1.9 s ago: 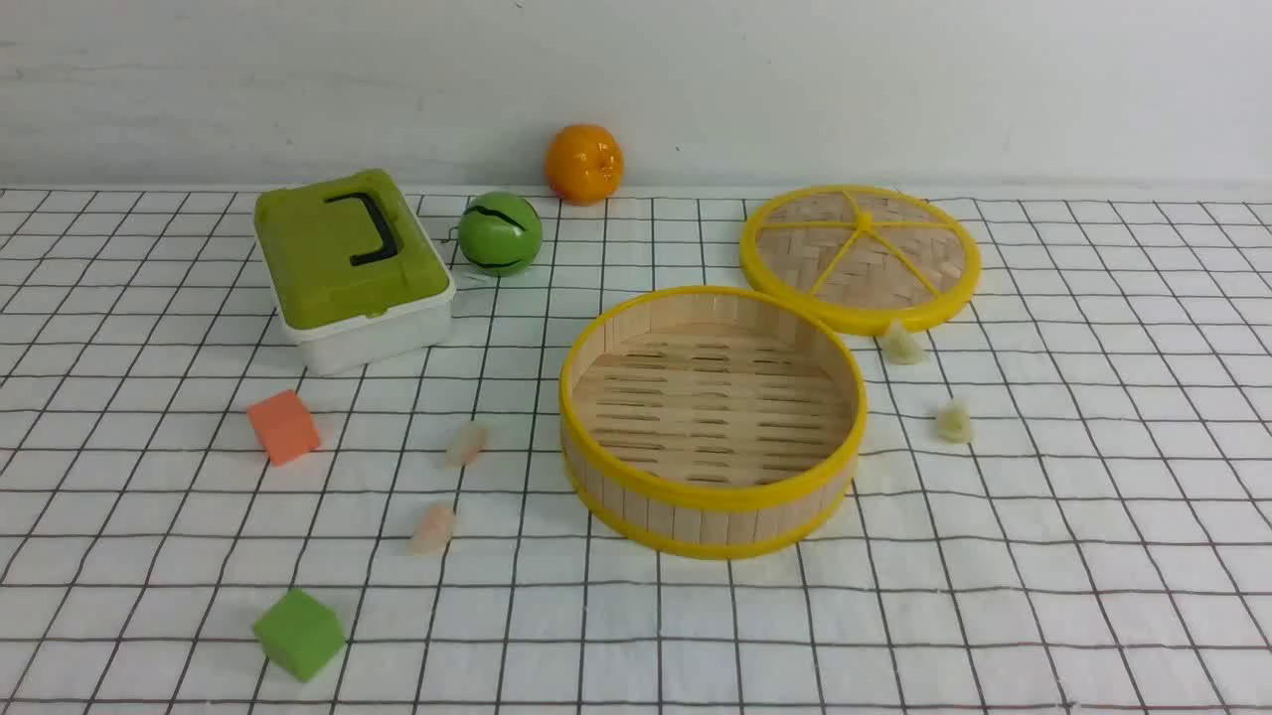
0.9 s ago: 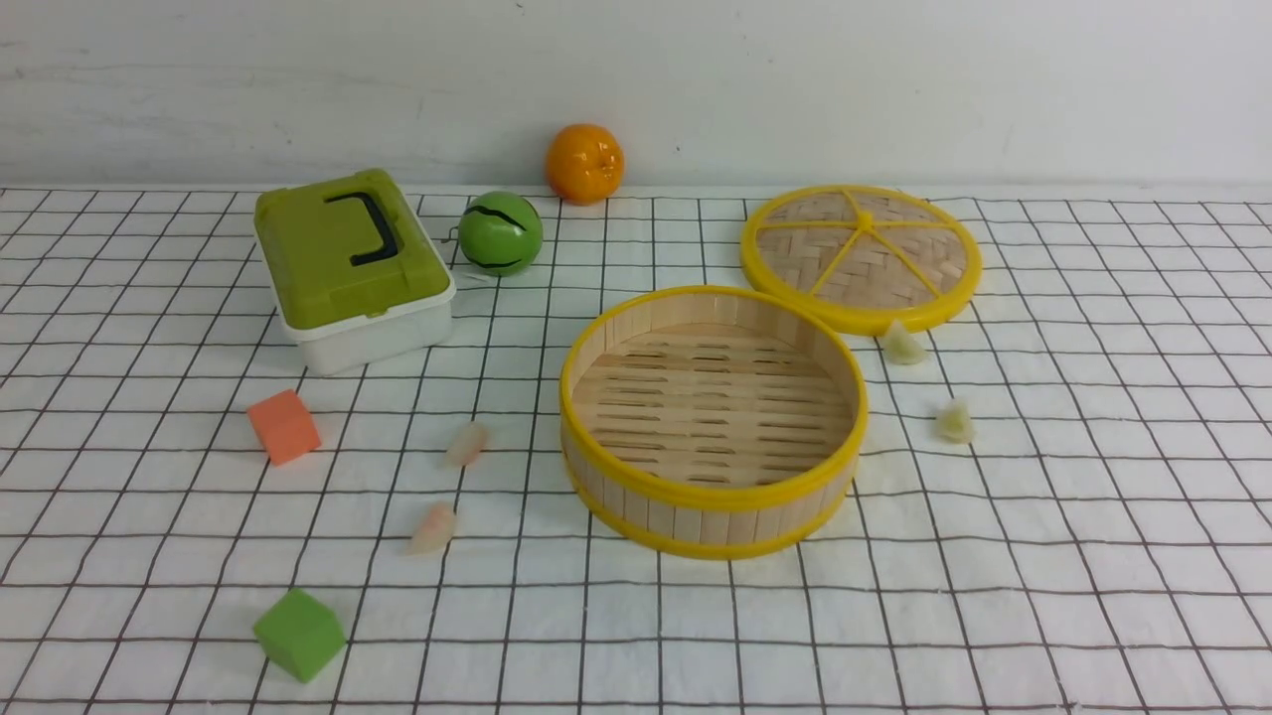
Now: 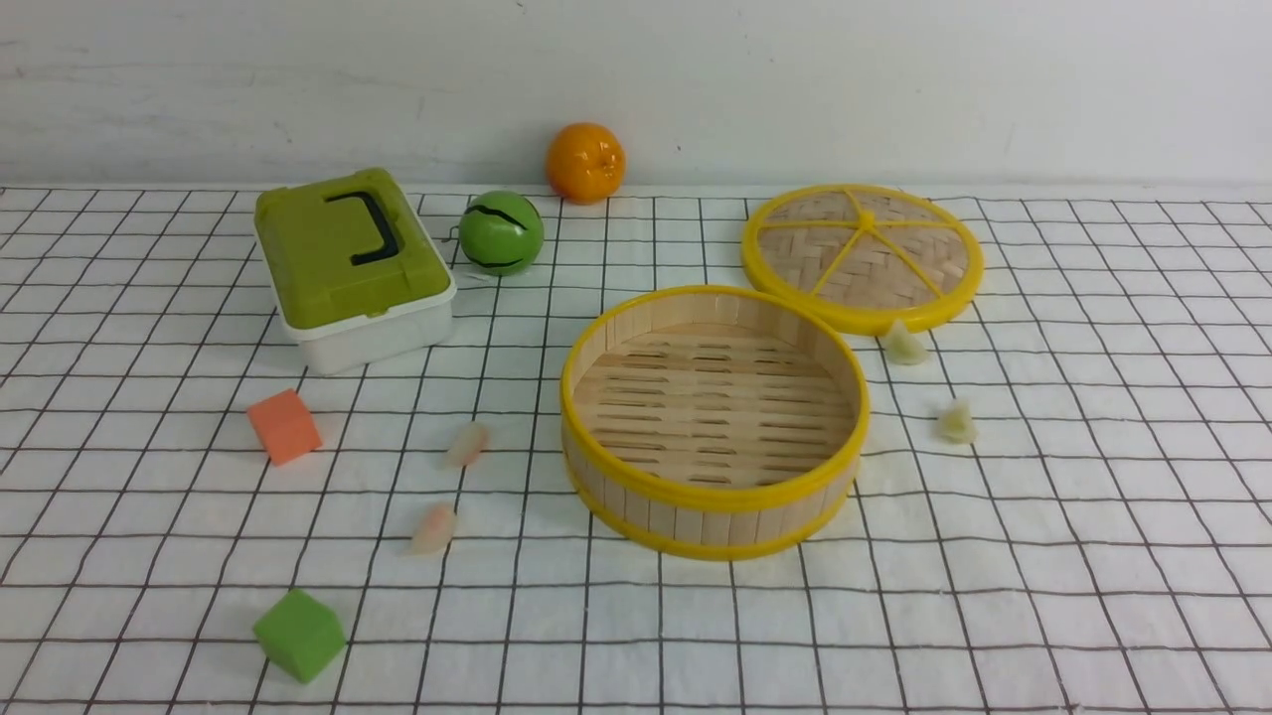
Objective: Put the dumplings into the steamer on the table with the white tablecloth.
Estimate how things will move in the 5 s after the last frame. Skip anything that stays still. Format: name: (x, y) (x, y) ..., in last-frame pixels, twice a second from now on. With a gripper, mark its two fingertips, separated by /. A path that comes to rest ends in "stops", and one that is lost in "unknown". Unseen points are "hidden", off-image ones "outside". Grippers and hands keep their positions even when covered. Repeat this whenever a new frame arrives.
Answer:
pink dumpling: (433, 528) (433, 528) (433, 528) (433, 528) (448, 517) (523, 458) (597, 399) (645, 370) stops
robot's left gripper: outside outside (197, 413)/(236, 393) (453, 443)/(453, 443) (458, 475)/(505, 486) (471, 462)/(497, 466) (683, 260)/(710, 257) (666, 342)/(707, 336) (553, 224)/(619, 233) (468, 355)/(527, 364) (484, 416)/(530, 423)
robot's right gripper: outside outside outside (1221, 672)/(1224, 672) (1207, 664)/(1212, 664) (1204, 660)/(1210, 659) (1201, 655)/(1208, 654) (1201, 654)/(1209, 653) (1195, 652)/(1205, 652) (1188, 654)/(1199, 654) (1187, 661)/(1198, 661)

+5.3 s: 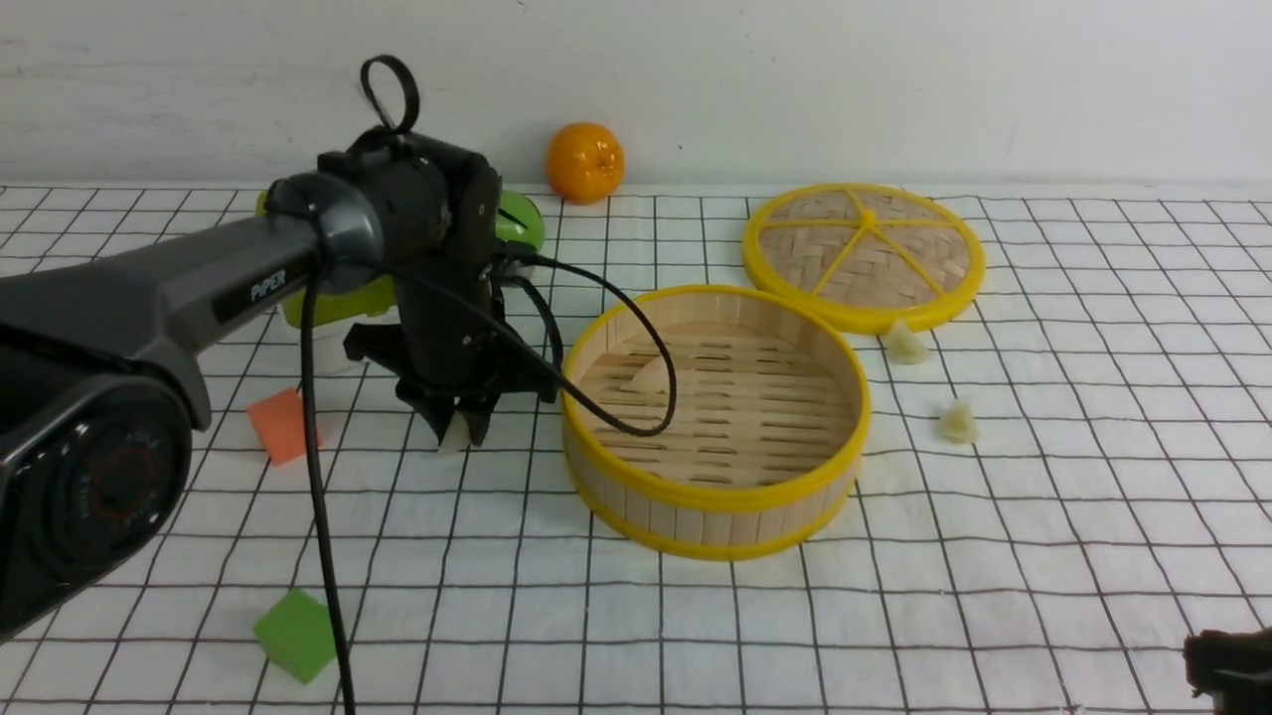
pink dumpling: (457, 433) (666, 377) (710, 372) (712, 380) stops
pale green dumpling: (902, 344) (902, 344) (902, 344) (902, 344) (902, 344) (902, 344) (907, 346) (912, 350) (859, 361) (806, 372) (763, 381)
robot's left gripper: (489, 403)/(514, 408) (706, 279)/(733, 280) (734, 347)/(759, 354) (735, 325)/(780, 333) outside (336, 375)/(336, 375) outside (26, 616)/(26, 616) (47, 618)/(47, 618) (102, 587)/(102, 587) (125, 580)/(127, 580)
robot's right gripper: (1186, 661)/(1198, 660) (1187, 653)/(1200, 653) (1180, 650)/(1194, 651) (1179, 652)/(1194, 652) (1153, 661)/(1168, 659) (1005, 419)/(1056, 417) (910, 318)/(954, 308) (900, 352)/(922, 346) (905, 256)/(927, 254) (756, 353)/(780, 352) (737, 381)/(785, 382)

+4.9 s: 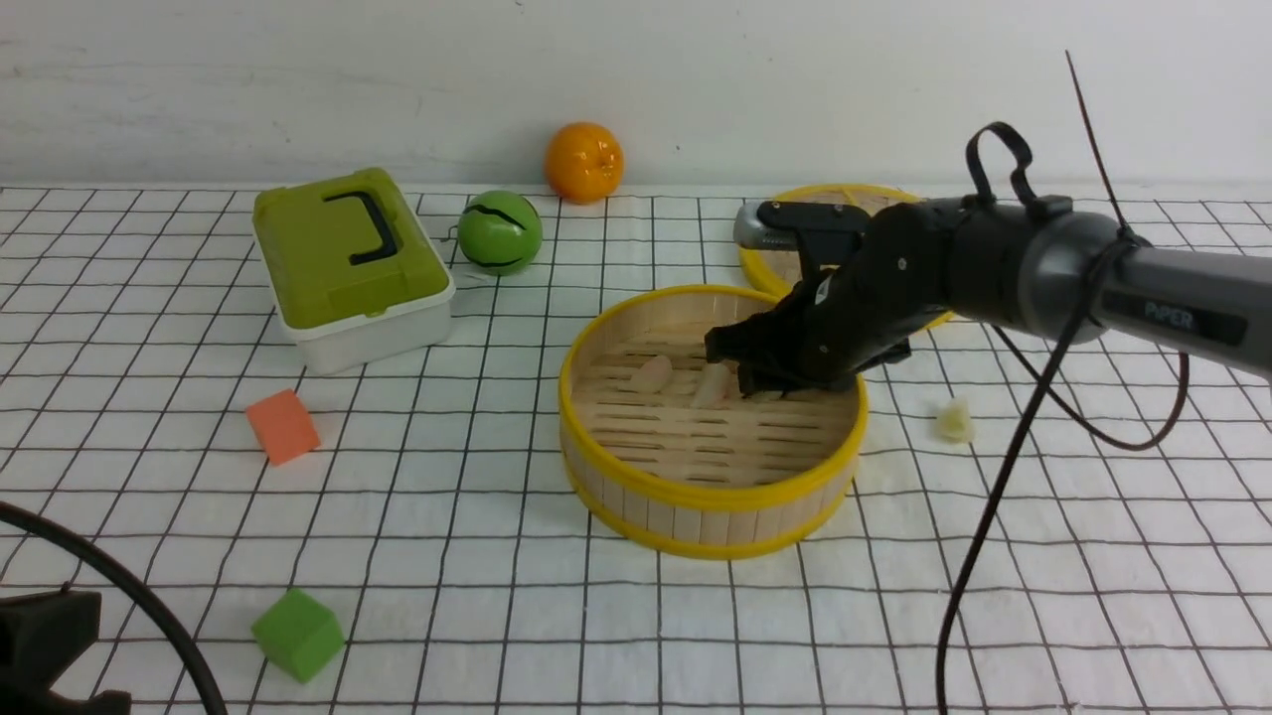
pale green dumpling: (956, 421) (956, 421) (961, 422) (969, 412) (974, 365) hidden hidden hidden (809, 377) stops
robot's right gripper: (744, 382)/(780, 382) (777, 281)/(844, 275) (954, 412)/(1021, 407) (949, 426)/(976, 426) (949, 332)/(976, 333) (777, 382)/(801, 381) (776, 388)/(800, 388) (796, 371)/(820, 368) (789, 380)/(827, 379) (822, 250)/(870, 249) (1270, 135)/(1270, 135)

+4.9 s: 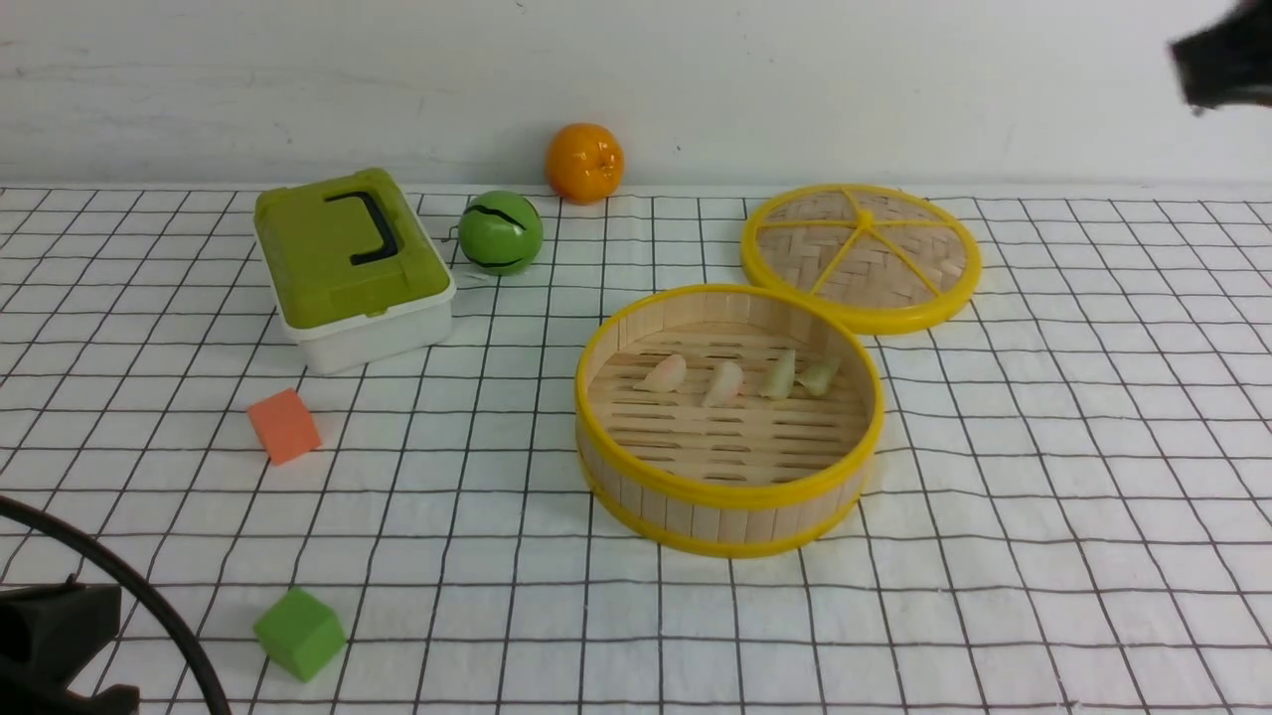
robot's left gripper: (128, 572)/(150, 575) (126, 571)/(152, 575) (125, 572)/(152, 575) (123, 574)/(151, 578) (121, 573)/(152, 577) (94, 572)/(129, 577) outside (7, 706)/(8, 706) outside stops
robot's right gripper: (1176, 70)/(1183, 68) (1248, 549)/(1248, 548) outside outside outside outside outside stops

